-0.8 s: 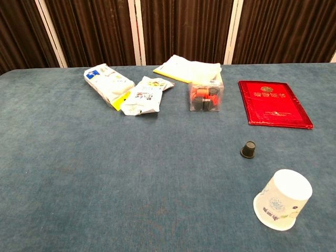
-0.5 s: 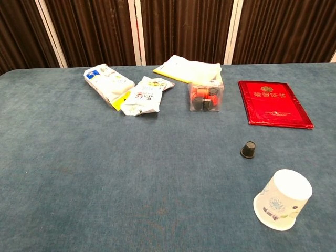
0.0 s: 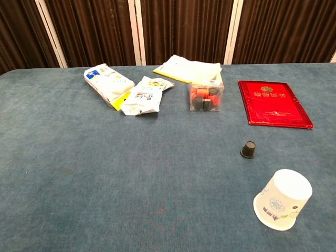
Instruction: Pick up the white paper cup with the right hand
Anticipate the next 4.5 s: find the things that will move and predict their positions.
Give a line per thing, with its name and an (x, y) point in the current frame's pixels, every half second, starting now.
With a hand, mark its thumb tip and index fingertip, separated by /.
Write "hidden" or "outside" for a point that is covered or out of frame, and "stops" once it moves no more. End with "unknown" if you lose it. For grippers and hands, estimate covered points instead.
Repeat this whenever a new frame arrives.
white paper cup: (283, 200) (283, 200) (283, 200) (283, 200) (300, 207) (286, 168) (270, 143) (260, 133) (254, 133) (248, 136)
five-fingered robot hand: outside (335, 171)/(305, 109) (335, 213)/(275, 148) (326, 223)/(264, 159) (316, 209)/(286, 188) (302, 170)/(276, 151) (283, 145)/(262, 127) (272, 136)/(253, 117) (274, 134)/(251, 107) (279, 137)/(249, 98)

